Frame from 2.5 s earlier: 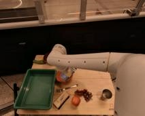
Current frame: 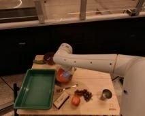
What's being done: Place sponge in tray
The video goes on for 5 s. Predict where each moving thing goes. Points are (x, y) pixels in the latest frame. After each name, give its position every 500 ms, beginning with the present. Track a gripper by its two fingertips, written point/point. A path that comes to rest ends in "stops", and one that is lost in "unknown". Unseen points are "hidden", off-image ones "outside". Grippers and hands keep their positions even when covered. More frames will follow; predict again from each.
blue sponge: (67, 74) (66, 74) (60, 73) (55, 73) (49, 76) (46, 81) (43, 83) (40, 85) stops
robot's right gripper: (69, 73)/(67, 72) (67, 72)/(66, 72) (61, 71)/(60, 70) (56, 71)/(55, 71) (49, 74)/(48, 74) (45, 80)/(44, 80) (43, 83)/(39, 84) (46, 83)/(33, 85) (47, 81)/(31, 85) (46, 81)/(30, 84) (46, 80)/(29, 84)

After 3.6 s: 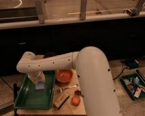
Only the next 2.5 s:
robot's right gripper: (47, 82)/(32, 85) (47, 81)/(30, 85) (46, 81)/(29, 84) stops

